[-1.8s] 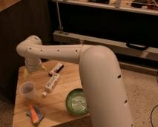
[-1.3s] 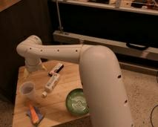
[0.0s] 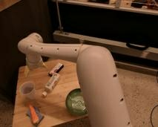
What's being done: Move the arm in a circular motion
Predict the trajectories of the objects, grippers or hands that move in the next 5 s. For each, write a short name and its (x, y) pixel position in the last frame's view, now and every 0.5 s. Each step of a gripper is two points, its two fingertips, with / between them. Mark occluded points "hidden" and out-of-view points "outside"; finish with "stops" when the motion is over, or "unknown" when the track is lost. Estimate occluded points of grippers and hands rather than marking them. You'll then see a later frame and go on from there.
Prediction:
robot's right gripper: (43, 71)/(26, 80) (47, 68)/(29, 75) (63, 58)/(46, 63) (82, 60)/(64, 62) (88, 77)/(69, 75) (77, 84)/(57, 83) (60, 80)/(40, 79) (52, 67)/(34, 69) (61, 61)/(43, 63) (74, 68)/(56, 68) (89, 82)/(69, 78)

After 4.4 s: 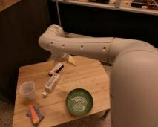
robot's right gripper: (72, 66)/(54, 67) (86, 78)/(67, 75) (98, 103)/(76, 95) (93, 108)/(70, 102) (80, 98)/(59, 95) (80, 98)/(59, 95) (80, 98)/(59, 95) (80, 98)/(59, 95) (77, 95)/(56, 95) (63, 89)/(44, 97) (68, 82)/(48, 88)

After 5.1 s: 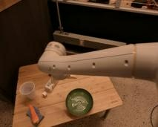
robot's right gripper: (72, 80)/(52, 85) (97, 70)/(77, 71) (118, 79)/(96, 75) (127, 99)/(104, 93) (111, 100)/(89, 99) (89, 97)/(69, 100) (68, 93)/(49, 99) (55, 85)/(36, 93) (55, 69)/(38, 75) (66, 57)/(50, 61) (82, 51)/(66, 52)

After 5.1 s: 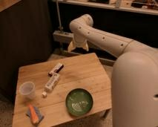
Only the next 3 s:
robot's right gripper: (84, 51)/(68, 53) (100, 60)/(82, 59) (112, 78)/(93, 74) (109, 93)/(89, 90) (89, 96)/(70, 96) (67, 96)/(47, 100) (52, 89)/(33, 95)

